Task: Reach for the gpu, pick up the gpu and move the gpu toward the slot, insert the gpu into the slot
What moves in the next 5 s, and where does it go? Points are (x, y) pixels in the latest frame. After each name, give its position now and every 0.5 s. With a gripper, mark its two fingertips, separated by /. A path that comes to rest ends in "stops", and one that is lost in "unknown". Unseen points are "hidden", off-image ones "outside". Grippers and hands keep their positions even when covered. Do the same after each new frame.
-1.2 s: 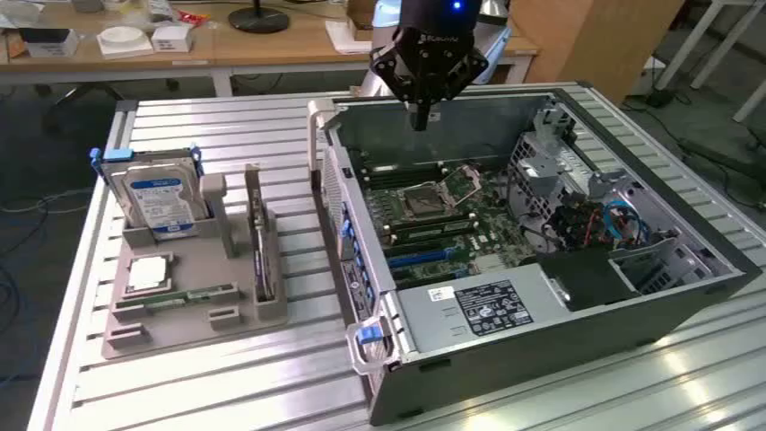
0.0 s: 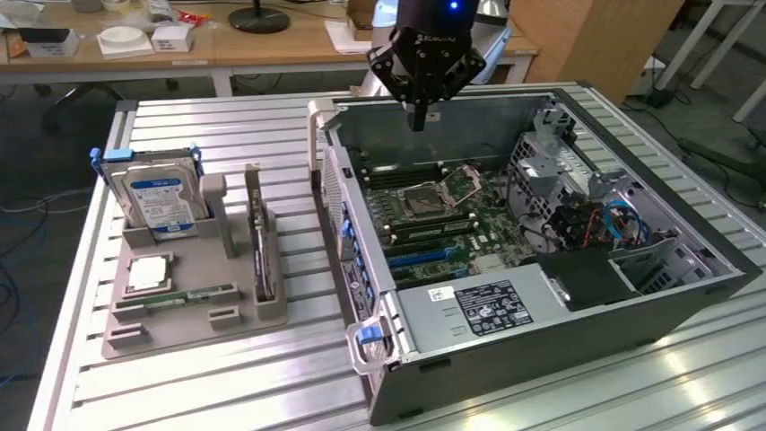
gripper: (415, 128)/(414, 128) (405, 129)/(405, 129) (390, 130)/(390, 130) (372, 132)/(372, 132) (353, 134)/(353, 134) (334, 135)/(334, 135) (314, 137)/(314, 137) (296, 139)/(296, 139) (277, 141)/(276, 141) (257, 142)/(257, 142) (239, 144)/(239, 144)

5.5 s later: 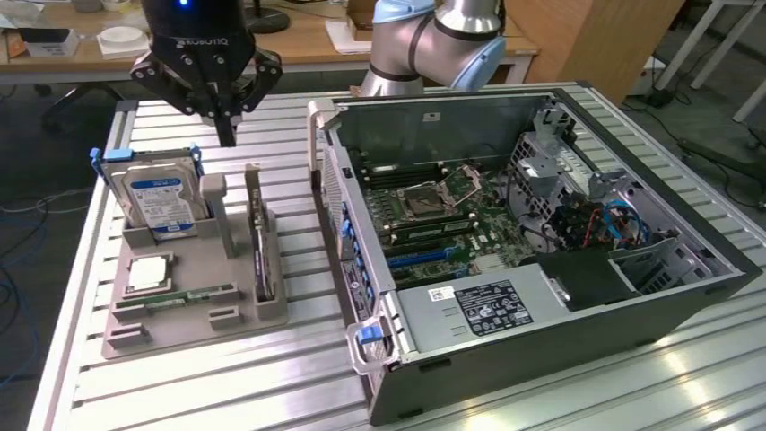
gripper: (229, 145)/(229, 145) (229, 145)/(229, 145) (229, 145)/(229, 145) (230, 145)/(228, 145) (241, 144)/(217, 146) (246, 144)/(211, 147) (246, 147)/(210, 151) (248, 155)/(212, 159) (249, 163)/(213, 167) (252, 169)/(217, 174) (253, 175)/(218, 180)

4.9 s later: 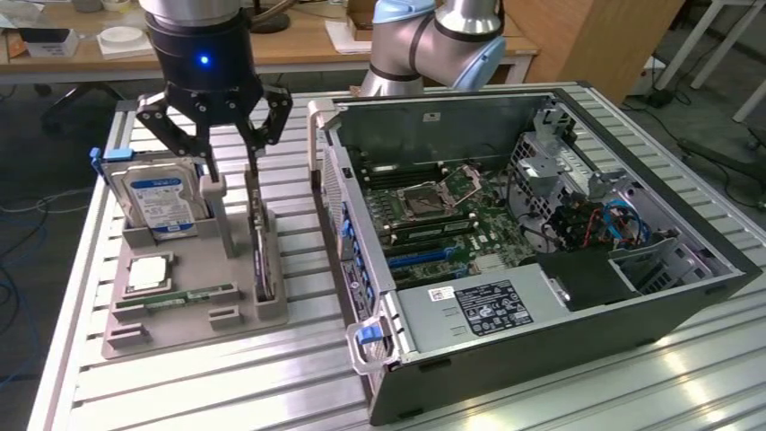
gripper: (253, 174)/(218, 179) (254, 179)/(220, 183) (259, 184)/(225, 188) (261, 189)/(228, 194) (262, 197)/(229, 202) (265, 202)/(232, 208) (268, 207)/(235, 213) (270, 212)/(239, 217) (271, 219)/(240, 224) (272, 223)/(241, 229) (274, 228)/(243, 233)

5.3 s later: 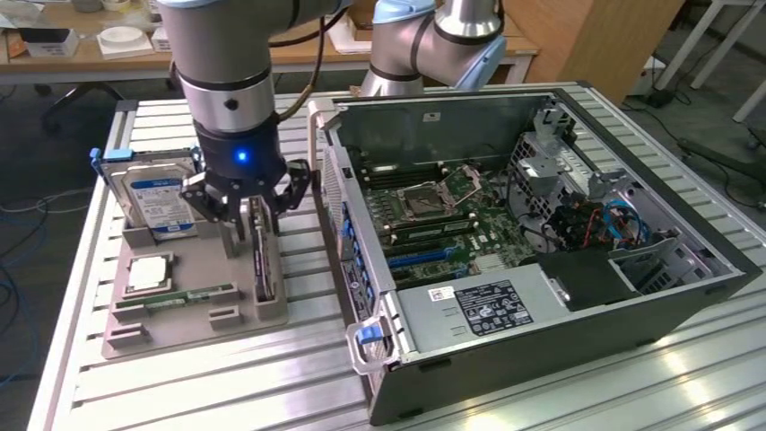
gripper: (275, 231)/(244, 236) (275, 235)/(245, 240) (276, 239)/(247, 245) (276, 243)/(247, 249) (277, 244)/(247, 249) (276, 245)/(247, 251) stops

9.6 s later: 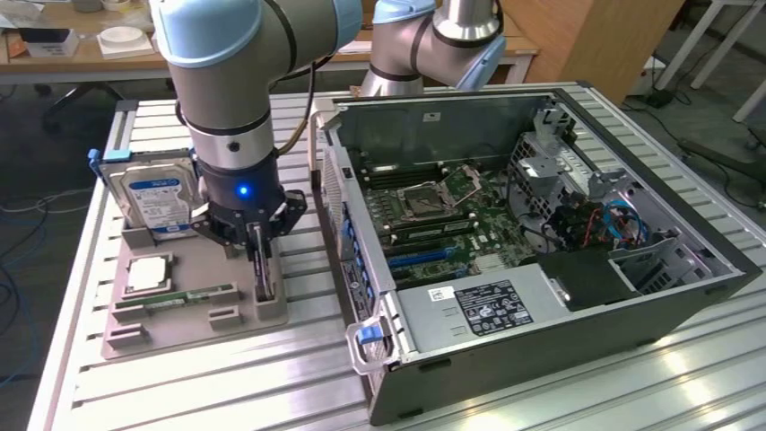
graphics card: (259, 238) (259, 238) (259, 238) (259, 237) (259, 237) (256, 228) (254, 220) (251, 211) (249, 202) stops
gripper: (268, 254)/(253, 256) (267, 254)/(254, 256) (267, 254)/(254, 256) (267, 254)/(254, 256) (266, 253)/(253, 255) (265, 245)/(252, 247) (263, 235)/(249, 237) (261, 225)/(247, 227) (260, 216)/(245, 218) stops

